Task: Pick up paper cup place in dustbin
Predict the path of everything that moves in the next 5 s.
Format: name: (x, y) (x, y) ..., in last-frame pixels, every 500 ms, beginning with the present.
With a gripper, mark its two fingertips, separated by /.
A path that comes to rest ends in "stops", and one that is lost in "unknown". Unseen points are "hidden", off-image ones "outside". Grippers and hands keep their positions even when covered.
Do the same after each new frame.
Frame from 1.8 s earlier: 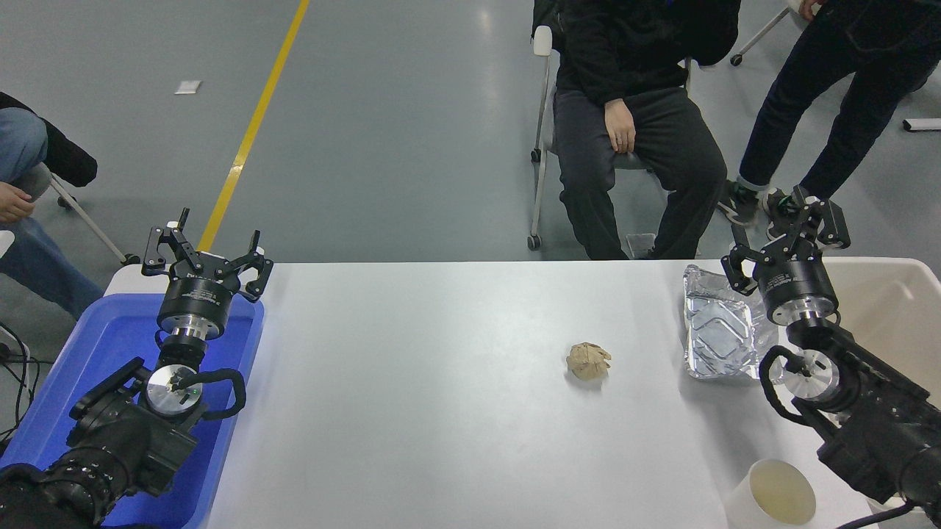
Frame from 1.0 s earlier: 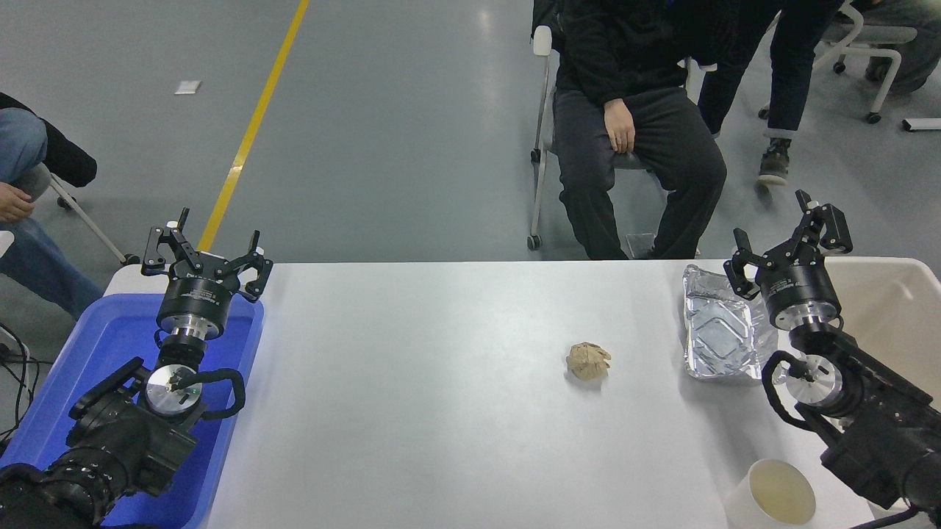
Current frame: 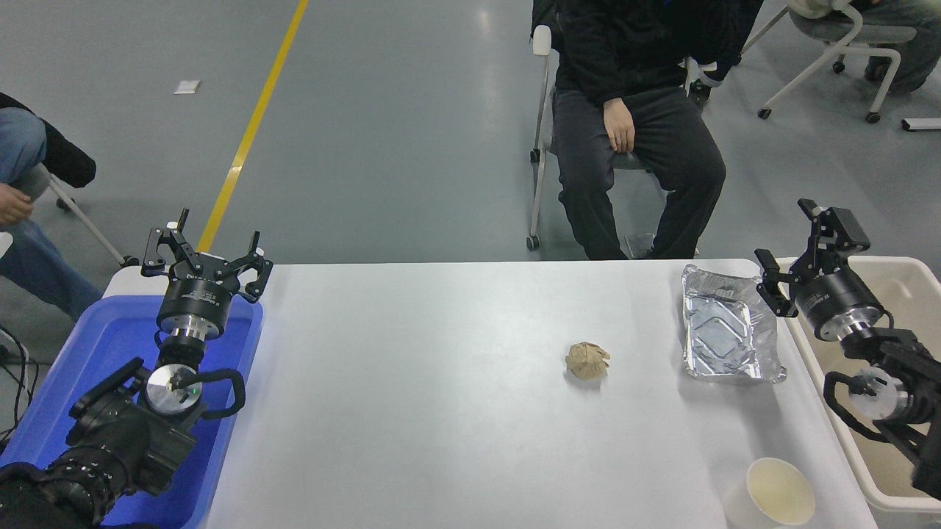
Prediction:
right gripper: (760, 250)/(803, 201) (775, 263)/(771, 212) (804, 290)/(766, 249) (843, 306)/(775, 290) (859, 234)/(778, 237) (910, 229)/(822, 243) (937, 298)/(883, 307) (940, 344)/(891, 346) (940, 392)/(883, 388) (931, 467)/(856, 457) (887, 481)/(803, 466)

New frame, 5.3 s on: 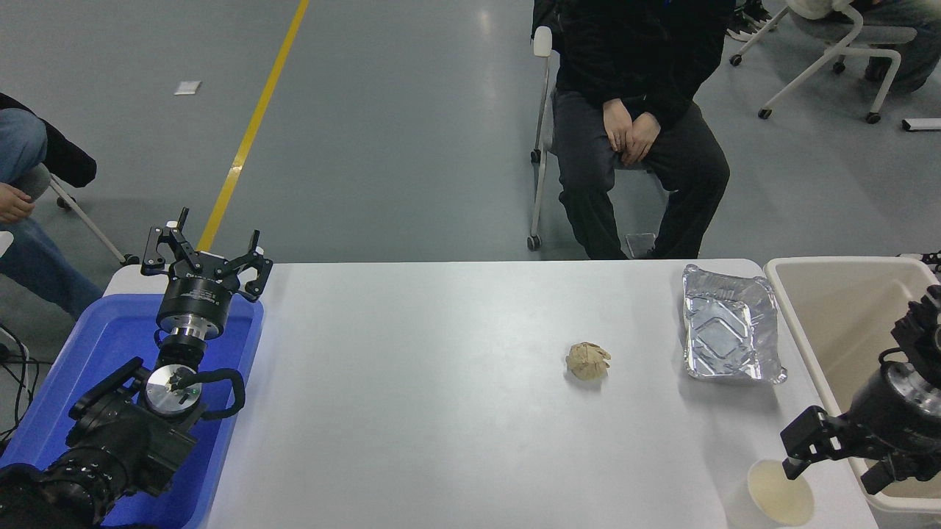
white paper cup: (770, 497) (770, 497) (770, 497) (770, 497) (773, 497) (778, 494) (797, 452) (834, 361) (860, 261) (892, 237) (937, 241)
right gripper: (869, 489)/(790, 475) (849, 499)/(774, 483) (847, 507)/(775, 492) (837, 509)/(776, 497) (809, 513)/(794, 507) (812, 510)/(800, 506) (831, 466)/(821, 463) (870, 371)/(861, 370) (897, 269)/(888, 269) (909, 242)/(898, 242) outside

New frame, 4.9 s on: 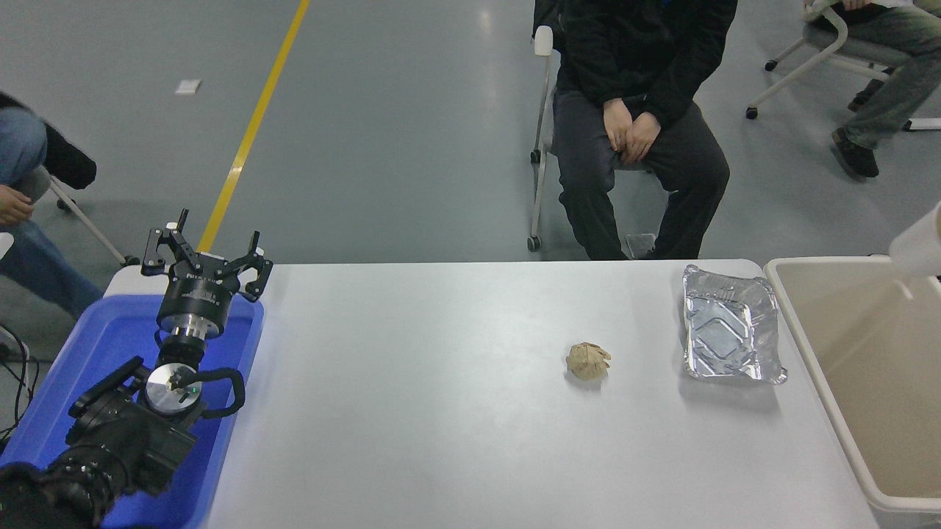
white paper cup: (937, 241) hidden hidden (938, 347) (925, 331) (925, 358) (920, 391) hidden hidden hidden hidden
right gripper: outside outside outside outside (935, 348)/(926, 341) (932, 375)/(922, 369) (937, 394)/(926, 386) (940, 398)/(921, 380) (928, 361)/(896, 344) (896, 338)/(859, 321) (874, 325)/(829, 315)

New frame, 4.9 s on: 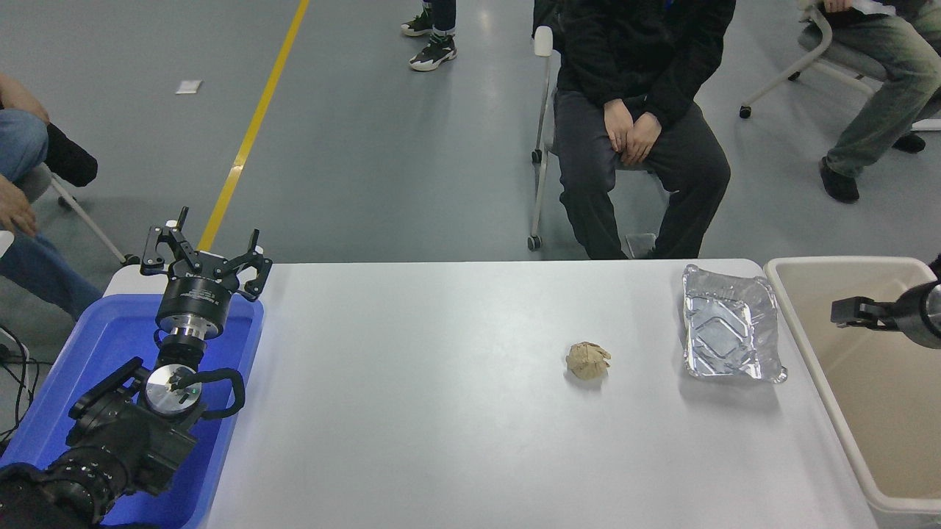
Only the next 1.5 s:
right gripper: (872, 325)/(834, 314) (880, 327)/(809, 320) (850, 278)/(766, 278) (800, 235)/(719, 243)

